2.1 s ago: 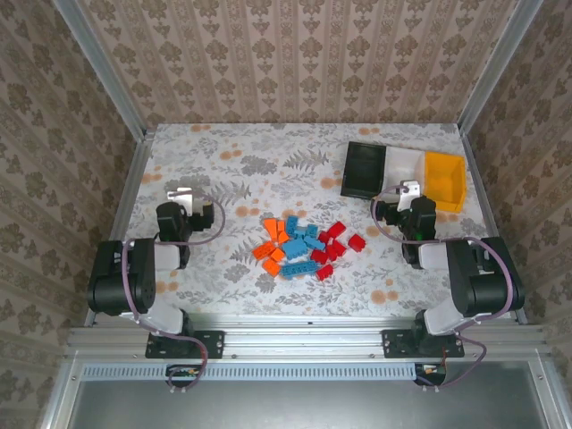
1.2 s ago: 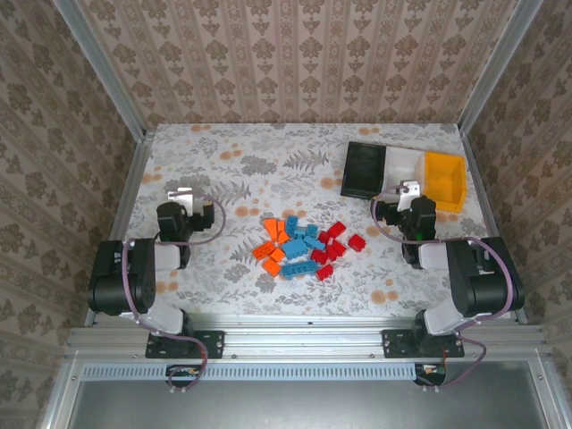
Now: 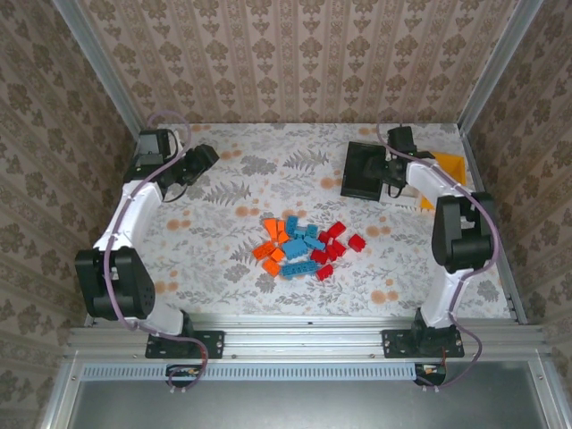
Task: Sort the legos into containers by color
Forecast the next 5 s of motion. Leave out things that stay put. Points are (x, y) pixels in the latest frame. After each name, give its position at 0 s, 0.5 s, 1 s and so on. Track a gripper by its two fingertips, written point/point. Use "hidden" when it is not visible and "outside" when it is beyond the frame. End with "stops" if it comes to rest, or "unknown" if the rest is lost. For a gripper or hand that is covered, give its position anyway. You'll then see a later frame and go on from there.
black bin: (364, 171) (327, 173) (283, 180) (274, 183) stops
white bin: (403, 176) (366, 176) (324, 181) (315, 184) stops
yellow bin: (443, 181) (407, 178) (364, 182) (354, 184) stops
red lego brick: (357, 242) (357, 242) (357, 242) (357, 242) (357, 242) hidden (357, 242) hidden hidden (353, 187) (353, 187)
robot's left gripper: (205, 168)/(216, 157) (209, 167)/(220, 156) (207, 164)/(218, 153) (207, 167)/(218, 154) (249, 181)/(265, 168) (285, 208)/(301, 195) (282, 204)/(297, 190) (276, 200)/(291, 186) (289, 211)/(304, 198) (267, 196)/(281, 181) (261, 194)/(274, 178)
robot's right gripper: (372, 172)/(390, 178) (342, 185)/(350, 185) (300, 190)/(307, 191) (282, 193)/(299, 193) (311, 196)/(333, 193) (353, 247)/(371, 246) (356, 254)/(375, 253) (354, 235)/(364, 235) (348, 181)/(357, 181) (342, 177)/(356, 177) (301, 212)/(321, 209)

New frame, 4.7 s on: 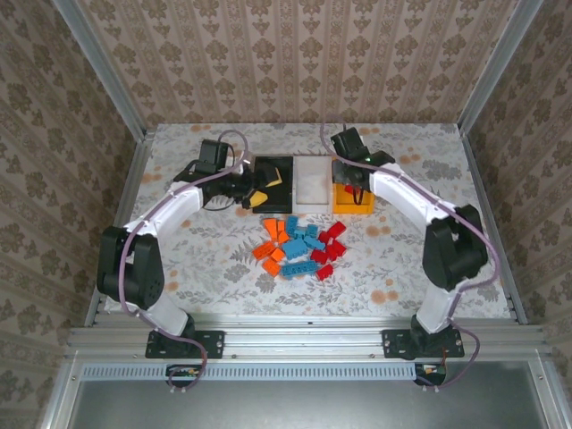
small blue lego brick: (299, 233) hidden hidden hidden hidden (310, 194) (307, 197) stops
robot's left gripper: (267, 197)/(280, 181) (259, 193)/(272, 177) (259, 193)/(272, 177) (258, 193)/(271, 176) (258, 193)/(271, 176) (256, 199)/(271, 183) (253, 199)/(274, 192) (261, 223)/(276, 224) (262, 230)/(277, 231) (263, 229)/(276, 230) (260, 233)/(271, 234)
robot's right gripper: (340, 172)/(356, 172) (289, 231)/(309, 227) (291, 234)/(306, 232) (293, 231)/(302, 230) (295, 215)/(304, 214) (308, 178)/(319, 177) (310, 181)/(326, 180) (321, 210)/(336, 208) stops

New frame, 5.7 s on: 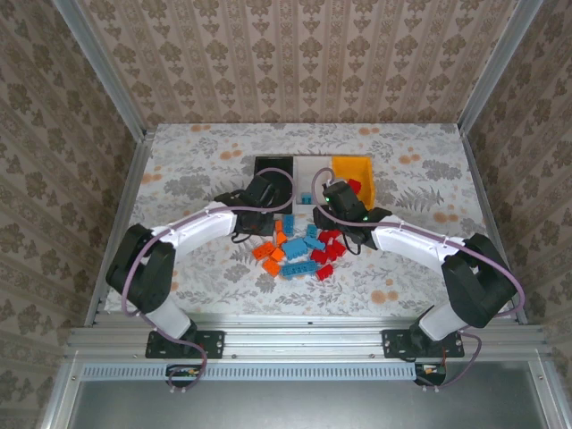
red lego brick: (336, 230) (336, 230) (336, 230) hidden hidden hidden hidden (345, 191) stops
robot's left gripper: (261, 226)/(266, 227) (265, 192)/(270, 192) (272, 186)/(282, 187) (265, 173)/(288, 174) (249, 176)/(273, 178) (248, 180)/(272, 180) (262, 193)/(283, 189) (268, 201)/(288, 195) (263, 197)/(282, 189) stops
robot's right gripper: (319, 213)/(334, 211) (324, 218)/(340, 216) (333, 220)/(353, 221) (330, 223)/(351, 226) (336, 224)/(354, 229) (347, 227)/(354, 229) (353, 174)/(361, 176) (342, 174)/(357, 175) (312, 212)/(325, 209) (291, 269)/(305, 258) (297, 282)/(308, 264)

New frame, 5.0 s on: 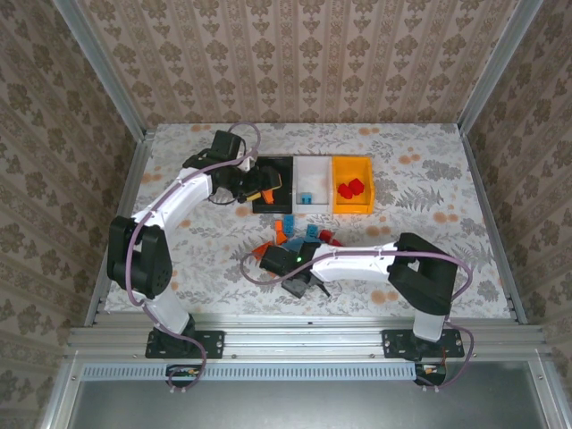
long blue lego brick: hidden hidden hidden (295, 273) (292, 276) (292, 276) hidden (309, 180) (310, 181) stops
robot's left gripper: (260, 194)/(278, 186) (260, 194)/(278, 186) (262, 194)/(279, 185) (262, 194)/(280, 185) (262, 194)/(280, 185) (262, 193)/(279, 184) (245, 184)/(262, 173) (241, 184)/(258, 173) (246, 187)/(263, 177) (268, 211)/(284, 207) (271, 221)/(286, 221)
robot's right gripper: (297, 283)/(309, 265) (294, 273)/(304, 254) (290, 278)/(298, 260) (287, 282)/(294, 269) (284, 275)/(290, 264) (287, 284)/(295, 268) (284, 262)/(289, 254) (305, 176)/(313, 172) (302, 180)/(316, 175) (335, 201)/(352, 199) (353, 230)/(370, 229)

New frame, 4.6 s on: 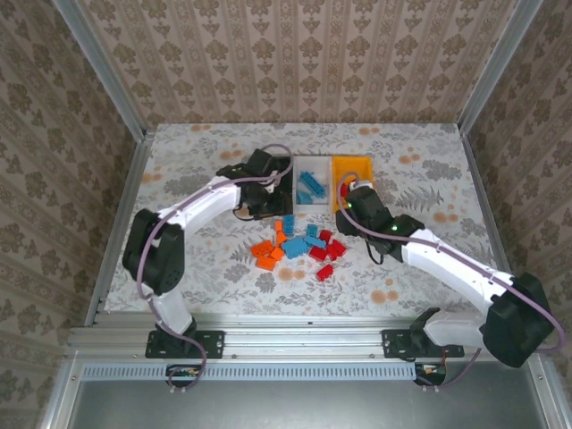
small orange lego brick: (278, 226) (278, 226) (278, 226) hidden (273, 204) (270, 176) (282, 178) stops
robot's left gripper: (273, 216)/(288, 213) (271, 222)/(285, 222) (275, 224)/(284, 224) (275, 226)/(281, 226) (270, 192)/(275, 192) (264, 177)/(276, 177) (261, 168)/(285, 169) (255, 179)/(281, 180) (250, 183)/(275, 183) (260, 189)/(283, 185) (278, 202)/(299, 196)
robot's right gripper: (342, 215)/(359, 213) (353, 230)/(370, 229) (345, 239)/(361, 237) (343, 239)/(359, 237) (339, 237)/(355, 235) (334, 244)/(348, 243) (342, 241)/(353, 241) (343, 243)/(357, 242) (343, 242)/(353, 241) (347, 179)/(357, 179) (342, 177)/(357, 177)

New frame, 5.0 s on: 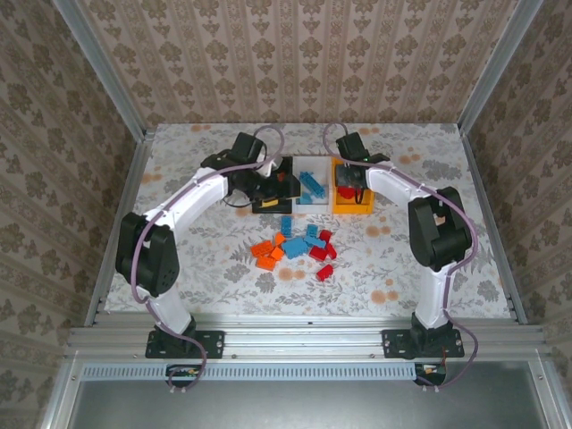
red lego brick: (331, 252) hidden hidden hidden hidden hidden (347, 187) (347, 187) (347, 187) hidden (347, 187)
robot's left gripper: (278, 202)/(299, 196) (264, 196)/(285, 186) (237, 186)/(255, 172) (239, 186)/(257, 172) (274, 201)/(295, 192) (275, 204)/(296, 195) (262, 198)/(282, 187) (260, 197)/(280, 186) stops
robot's right gripper: (342, 178)/(357, 177) (320, 215)/(338, 211) (327, 253)/(339, 250) (330, 247)/(336, 245) (352, 202)/(357, 201) (342, 179)/(358, 179) (319, 259)/(343, 250) (317, 281)/(337, 268) (321, 262)/(333, 255) (345, 186)/(359, 185) (343, 175)/(360, 173)

